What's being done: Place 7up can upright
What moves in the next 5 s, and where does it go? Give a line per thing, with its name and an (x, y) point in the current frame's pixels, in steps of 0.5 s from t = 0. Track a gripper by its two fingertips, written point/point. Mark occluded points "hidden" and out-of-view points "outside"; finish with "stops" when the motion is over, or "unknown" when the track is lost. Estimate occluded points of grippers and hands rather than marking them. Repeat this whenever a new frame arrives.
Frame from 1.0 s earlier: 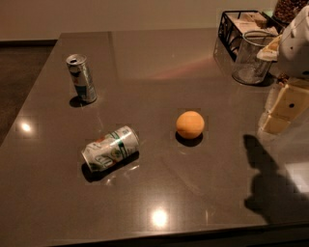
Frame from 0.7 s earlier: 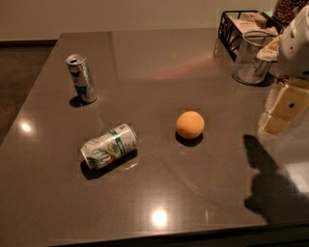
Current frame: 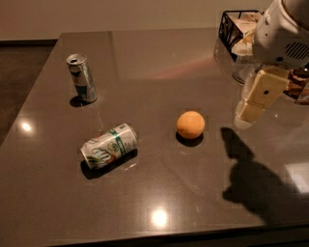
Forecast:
white and green 7up can: (109, 146) (112, 149) (110, 148) (112, 151) (112, 150) (110, 149) (109, 143) (106, 134) (99, 121) (102, 112) (106, 103)
robot gripper: (241, 126)/(233, 51) (197, 135)/(182, 59) (152, 160)/(131, 81) (127, 181)/(109, 110) (112, 192)/(94, 125) (104, 179)/(94, 138) (99, 168)/(93, 137) (94, 154)/(90, 125) (85, 136)/(84, 108) (86, 120)/(88, 94) (91, 106)/(98, 83)

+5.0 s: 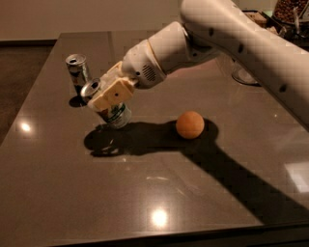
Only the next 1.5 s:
white and green 7up can: (106, 103) (114, 99) (121, 96) (126, 96)
robot gripper: (91, 106)/(98, 83) (101, 98)/(109, 79) (110, 95)/(117, 77) (115, 93)/(123, 77)

